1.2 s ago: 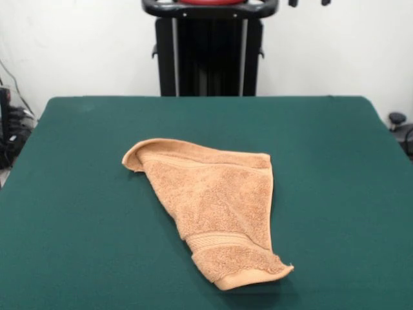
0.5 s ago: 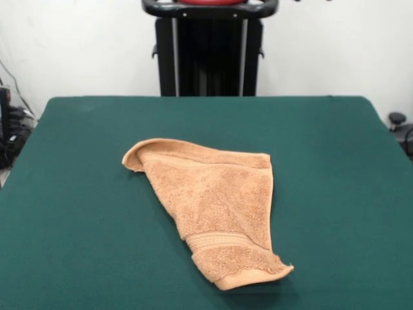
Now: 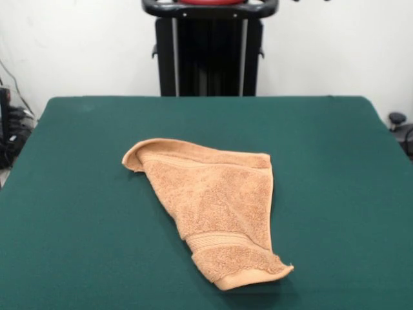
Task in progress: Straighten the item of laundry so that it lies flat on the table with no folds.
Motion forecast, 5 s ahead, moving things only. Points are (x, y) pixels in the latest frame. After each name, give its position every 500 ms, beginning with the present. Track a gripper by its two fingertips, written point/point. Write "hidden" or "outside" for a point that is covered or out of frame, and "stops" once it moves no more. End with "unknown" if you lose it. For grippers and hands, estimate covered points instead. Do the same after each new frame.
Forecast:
gripper: outside outside outside outside outside outside outside outside outside (317, 17)/(290, 17) (301, 62)/(275, 61)

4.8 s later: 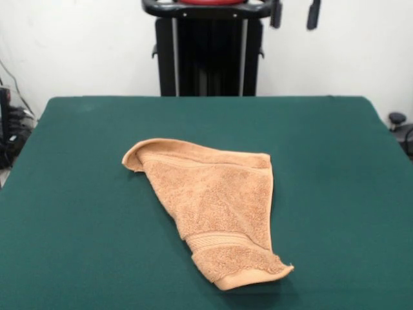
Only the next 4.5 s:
gripper: (308, 36)/(281, 35) (298, 72)/(273, 72) (294, 84)/(270, 84) (281, 85)/(256, 85) (260, 86)/(235, 86) (260, 86)/(236, 86) (267, 85)/(243, 86) (276, 84)/(252, 85) (281, 84)/(258, 85) (281, 84)/(258, 85)

